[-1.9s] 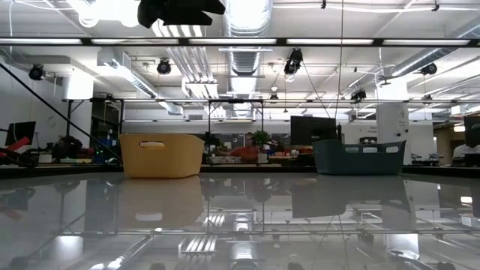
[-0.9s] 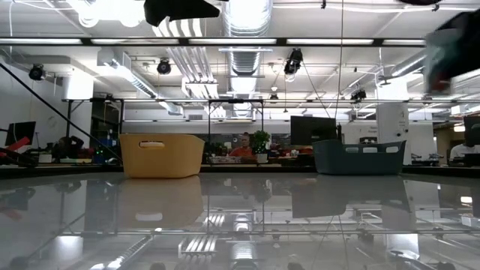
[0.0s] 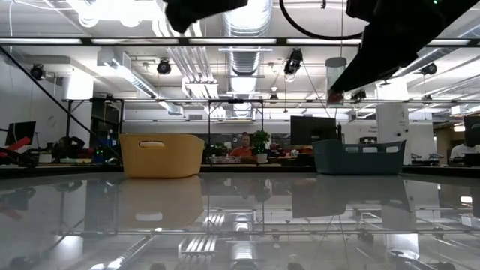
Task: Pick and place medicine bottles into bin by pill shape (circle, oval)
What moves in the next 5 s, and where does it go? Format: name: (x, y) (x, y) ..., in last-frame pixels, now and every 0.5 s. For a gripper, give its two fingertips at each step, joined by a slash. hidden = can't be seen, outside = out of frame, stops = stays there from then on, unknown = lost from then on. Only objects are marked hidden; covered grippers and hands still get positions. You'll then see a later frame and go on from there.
clear medicine bottle with red pills: (335, 81) (331, 76) (330, 74) (330, 74) (330, 74) (330, 74) (330, 74) (326, 71) (310, 63) (289, 65) (217, 74)
robot's left gripper: (244, 0)/outside (279, 29)/(290, 9) (314, 45)/(329, 31) (324, 53)/(339, 40) (324, 57)/(338, 44) (324, 61)/(339, 48) (328, 61)/(341, 50) (330, 59)/(338, 52) (310, 51)/(316, 45) (294, 54)/(299, 50) (225, 65)/(230, 64)
robot's right gripper: (337, 90)/(336, 92) (331, 84)/(331, 87) (331, 83)/(330, 86) (330, 82)/(330, 86) (330, 82)/(330, 86) (330, 82)/(330, 86) (330, 82)/(329, 86) (328, 80)/(328, 84) (316, 61)/(317, 68) (307, 49)/(310, 58) (310, 35)/(313, 45)

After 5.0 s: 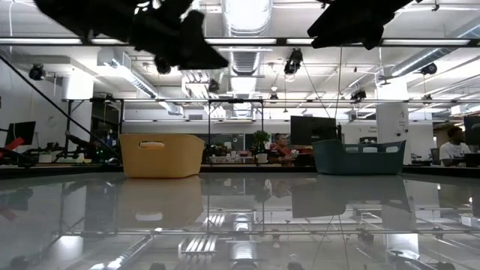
clear medicine bottle with red pills: (217, 74) (191, 100) (169, 124) hidden hidden hidden hidden hidden hidden hidden hidden
robot's left gripper: (225, 65)/(230, 64) (180, 99)/(183, 99) (176, 118)/(177, 117) (177, 131)/(177, 130) (177, 136)/(178, 135) (176, 137)/(177, 136) (178, 130)/(180, 128) (178, 72)/(176, 65) (149, 52)/(148, 51) (132, 61)/(132, 61) (120, 43)/(120, 43)
robot's right gripper: (310, 35)/(313, 45) (306, 47)/(310, 56) (306, 49)/(310, 57) (307, 53)/(311, 60) (307, 53)/(311, 60) (307, 53)/(311, 60) (307, 53)/(311, 60) (314, 52)/(314, 57) (333, 35)/(328, 41) (352, 48)/(347, 52) (382, 23)/(377, 25)

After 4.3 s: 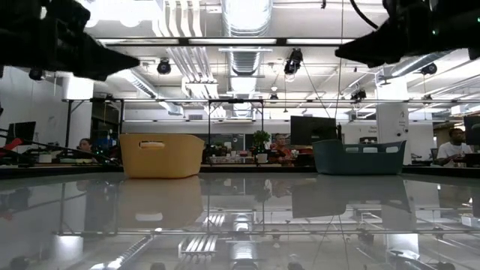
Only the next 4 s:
robot's left gripper: (139, 59)/(139, 59) (123, 49)/(123, 49) (123, 52)/(123, 52) (126, 66)/(126, 66) (127, 75)/(127, 75) (127, 80)/(127, 80) stops
robot's right gripper: (339, 45)/(335, 49) (370, 40)/(364, 42) (382, 21)/(376, 25) (379, 25)/(371, 33) stops

